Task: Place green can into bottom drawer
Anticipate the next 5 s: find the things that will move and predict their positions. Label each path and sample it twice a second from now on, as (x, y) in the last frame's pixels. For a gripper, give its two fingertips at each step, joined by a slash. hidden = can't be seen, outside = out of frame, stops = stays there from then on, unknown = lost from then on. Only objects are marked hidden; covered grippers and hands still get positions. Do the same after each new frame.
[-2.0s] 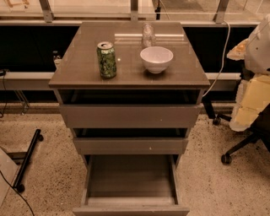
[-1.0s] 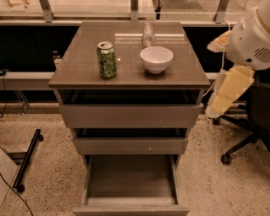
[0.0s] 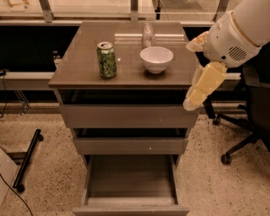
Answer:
robot gripper with yellow fingers: (187, 107)/(187, 47) (166, 102)/(167, 45) (144, 96)/(147, 43) (132, 88)/(139, 41) (121, 79)/(131, 37) (113, 75)/(123, 35) (105, 70)/(115, 34) (99, 68)/(110, 35) (96, 64)/(106, 42) (97, 60)/(104, 47) (101, 59)/(108, 45)

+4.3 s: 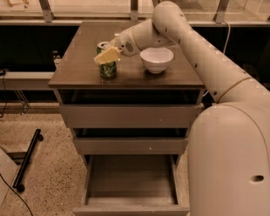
green soda can: (107, 60) (110, 58) (114, 57) (119, 62) (127, 79) (134, 97) (140, 118) (142, 128) (143, 135) (142, 141) (140, 147)
robot gripper with yellow fingers: (96, 60)/(103, 48) (100, 59)/(106, 46) (103, 58)/(110, 44) (108, 63)/(115, 48) (116, 82)/(123, 65) (123, 101)/(130, 83) (129, 121)/(136, 103) (133, 130)/(140, 114) (134, 136)/(140, 122) (133, 142)/(139, 129) (132, 148)/(138, 135)

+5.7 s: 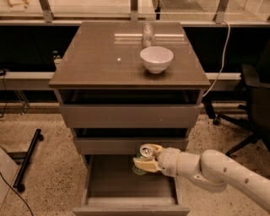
green soda can: (143, 160) (144, 164) (146, 168) (150, 171) (151, 172) (149, 173) (147, 174) (145, 175) (144, 177) (144, 179) (145, 181)
robot gripper with yellow fingers: (135, 160)/(140, 148) (135, 165)/(141, 153) (138, 168)/(143, 157) (142, 171)/(148, 161) (144, 172)/(150, 162) (140, 173)/(147, 163) (139, 174)/(146, 164) (137, 175)/(146, 166) (136, 177)/(146, 167) (137, 179)/(146, 170) (138, 180)/(146, 172)

